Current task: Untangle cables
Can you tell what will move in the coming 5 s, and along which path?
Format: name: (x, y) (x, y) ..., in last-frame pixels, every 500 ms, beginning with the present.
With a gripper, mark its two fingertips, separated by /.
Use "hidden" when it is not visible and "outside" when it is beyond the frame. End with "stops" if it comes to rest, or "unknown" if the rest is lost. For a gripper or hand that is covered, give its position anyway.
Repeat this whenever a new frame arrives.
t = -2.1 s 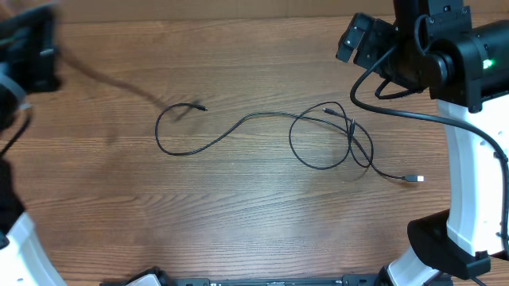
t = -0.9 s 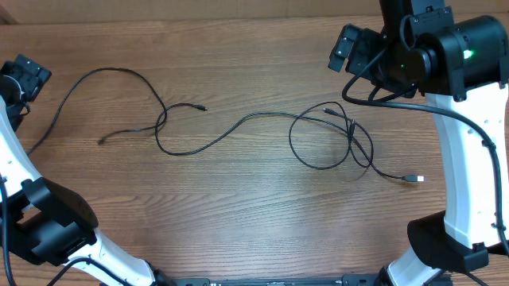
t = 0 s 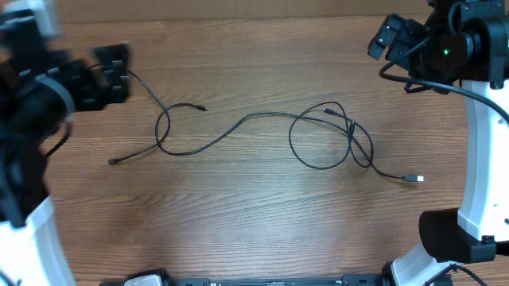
long black USB-A cable: (272, 135) (272, 135) (272, 135) (272, 135) (272, 135) (272, 135) (267, 132) (247, 126) (228, 104) (188, 69) (105, 108)
robot's left gripper: (83, 53)/(137, 49) (267, 80)/(299, 103) (294, 113)/(325, 119) (306, 120)/(331, 110) (315, 130)/(336, 119) (312, 121)/(325, 113) (317, 125)/(331, 118) (314, 124)/(314, 124) (287, 65)/(287, 65) (143, 18)/(144, 18) (31, 74)/(31, 74)
robot's right gripper: (374, 49)/(419, 72) (397, 45)/(440, 72) (393, 49)/(436, 76) stops

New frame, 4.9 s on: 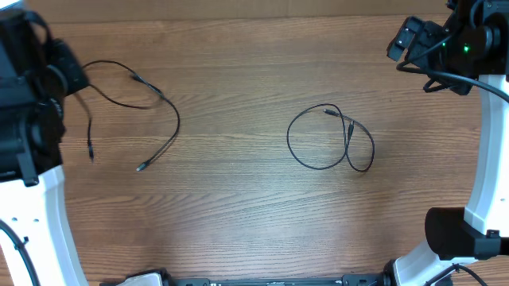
long black USB-A cable: (107, 98) (99, 134) (97, 142) stops
short black cable: (332, 138) (332, 138) (332, 138) (332, 138) (331, 138) (328, 136) (326, 135) (217, 103) (108, 106) (124, 136) (131, 130)
robot's left gripper: (45, 62)/(46, 62) (7, 115)/(49, 83) (71, 90)/(110, 69) (238, 74)/(276, 77) (318, 120)/(350, 105) (338, 119)/(351, 112) (326, 109)/(326, 109) (209, 21)/(209, 21) (65, 63)/(65, 62) (71, 81)/(71, 81) (52, 105)/(90, 80)

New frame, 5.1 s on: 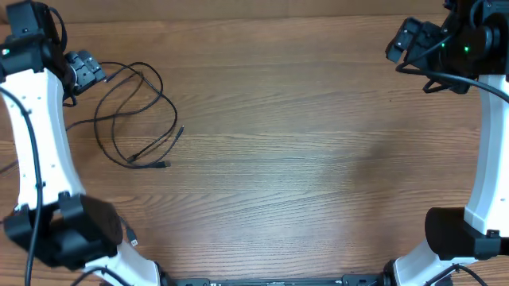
robot's left gripper: (55, 102)/(92, 76) (34, 105)/(79, 70) (42, 105)/(85, 71) (42, 105)/(86, 71) (42, 105)/(86, 71) (42, 105)/(86, 71) (42, 105)/(86, 71) (42, 105)/(86, 71) (42, 105)/(86, 71) (59, 106)/(103, 75) (113, 186)/(156, 166)
robot's right gripper: (392, 53)/(434, 73) (392, 56)/(439, 75) (446, 101)/(504, 116) (447, 88)/(507, 102) (413, 88)/(465, 90) (377, 136)/(420, 130) (360, 159)/(398, 153) (356, 163)/(393, 158) stops

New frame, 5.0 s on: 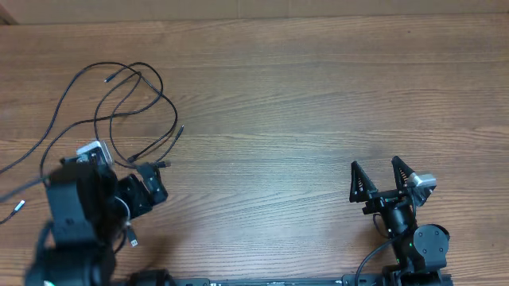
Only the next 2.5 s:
robot's left gripper: (113, 186)/(156, 166) (131, 163)/(170, 155) (141, 171)/(177, 165) stops

